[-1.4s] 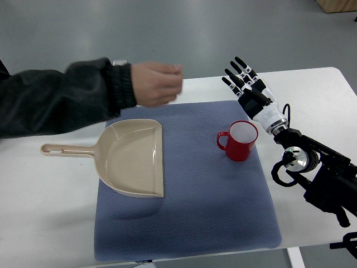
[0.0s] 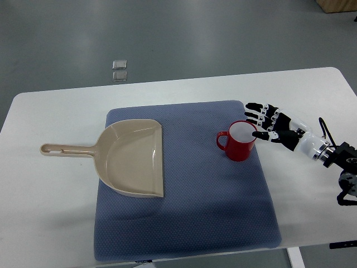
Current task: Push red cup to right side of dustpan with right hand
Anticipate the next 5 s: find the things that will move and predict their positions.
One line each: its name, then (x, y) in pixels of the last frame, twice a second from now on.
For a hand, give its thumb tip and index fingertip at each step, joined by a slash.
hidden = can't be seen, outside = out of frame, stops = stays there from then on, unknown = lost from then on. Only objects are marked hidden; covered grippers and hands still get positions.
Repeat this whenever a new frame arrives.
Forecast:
red cup: (239, 141) (239, 141) (239, 141) (235, 145) (224, 150) (209, 156) (194, 161) (181, 165) (176, 166) stops
right robot hand: (253, 134)/(246, 106) (250, 142)/(244, 114) (245, 149)/(240, 120) (238, 152)/(232, 123) (226, 156)/(217, 127) (210, 163)/(201, 133) (194, 167)/(184, 137) (181, 172)/(171, 140) (176, 171)/(166, 139) (186, 151)/(179, 121) (212, 110)/(209, 81)

